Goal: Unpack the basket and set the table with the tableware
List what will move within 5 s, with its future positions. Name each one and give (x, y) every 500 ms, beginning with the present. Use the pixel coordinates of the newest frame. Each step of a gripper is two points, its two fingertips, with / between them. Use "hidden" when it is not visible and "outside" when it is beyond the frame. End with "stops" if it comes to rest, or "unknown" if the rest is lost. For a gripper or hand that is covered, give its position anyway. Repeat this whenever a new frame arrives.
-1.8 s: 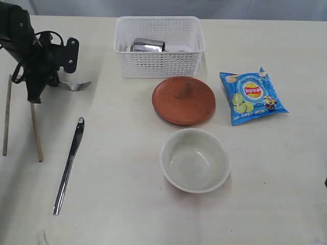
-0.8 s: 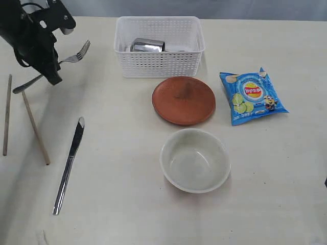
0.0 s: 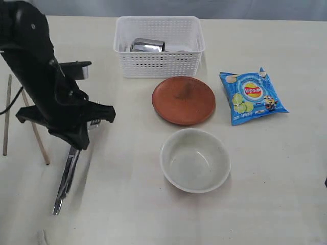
silver fork: (80, 149) (78, 161) (78, 163) (80, 161) (80, 161) (82, 159) (84, 157) (86, 155) stops
robot's left gripper: (83, 145)/(84, 145) (84, 159)/(86, 159) (81, 160)/(83, 160) (84, 158)/(86, 158) (84, 158)/(86, 158) (86, 155)/(87, 155) (76, 153)/(99, 153) (85, 141)/(95, 142) (87, 142)/(102, 144) (89, 142)/(101, 143) (88, 147)/(100, 147)

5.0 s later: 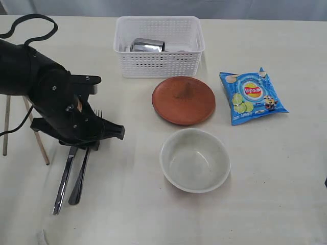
silver fork: (86, 157) (84, 160) (82, 163) stops
robot's left gripper: (88, 147)/(100, 147) (93, 147)/(95, 147) (84, 155)/(87, 155) (87, 152)/(89, 152) (87, 153)/(89, 153) (80, 131)/(103, 133) (62, 124)/(62, 124) (70, 132)/(70, 132) (70, 113)/(70, 113) (49, 46)/(49, 46) outside

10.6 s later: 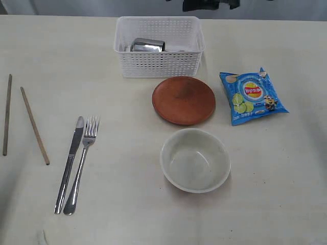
white plastic basket: (159, 47) (156, 47) (152, 47) (152, 47) (165, 47) (177, 48) (187, 48) (187, 48) (187, 48) (183, 49) (180, 49)
steel cup: (148, 48) (145, 48) (141, 48) (141, 48) (152, 49) (163, 50) (172, 51) (172, 51) (167, 50) (159, 49) (157, 47)
dark wooden spoon: (157, 52) (154, 51) (152, 51) (152, 51) (164, 51) (176, 51) (185, 52) (185, 52) (185, 52) (181, 52) (178, 52)
robot's right gripper: outside/(183, 10) (150, 31)/(166, 40) (148, 39)/(164, 47) (155, 48)/(172, 54) (203, 40)/(220, 45) (172, 16)/(188, 22) (178, 34)/(196, 36) (173, 47)/(190, 50) (164, 45)/(181, 50) (155, 40)/(171, 46) (146, 34)/(162, 40)

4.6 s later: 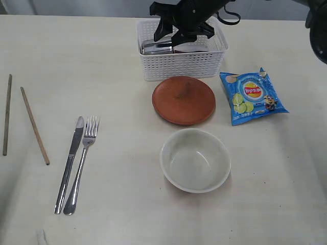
steel cup: (158, 49) (157, 46) (157, 48) (160, 47) (167, 31) (141, 33) (108, 74) (108, 75) (108, 76) (102, 80) (99, 82)
robot's right gripper: (153, 39)/(170, 45) (145, 33)/(161, 39) (152, 37)/(162, 40) (156, 39)/(157, 39) (169, 13)/(170, 13) (127, 18)/(128, 18) (104, 81)/(105, 80) (96, 81)/(96, 80) (96, 79)/(96, 78) (85, 89)/(97, 77) (71, 55)/(90, 40)

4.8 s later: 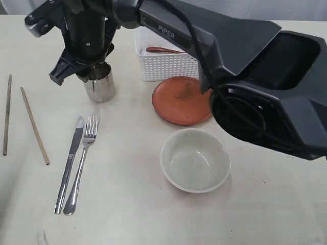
brown round plate: (183, 101) (183, 101) (183, 101) (183, 101) (174, 100) (165, 100) stops
white bowl: (195, 161) (195, 161) (195, 161) (195, 161) (195, 161) (195, 161) (195, 161) (170, 173) (158, 179) stops
robot's right gripper: (80, 80)/(95, 65) (104, 19)/(123, 13) (212, 66)/(212, 66) (219, 99)/(219, 99) (211, 106)/(211, 106) (222, 101)/(222, 101) (235, 141)/(235, 141) (207, 161)/(207, 161) (199, 150)/(199, 150) (201, 19)/(218, 18) (207, 33)/(224, 33)

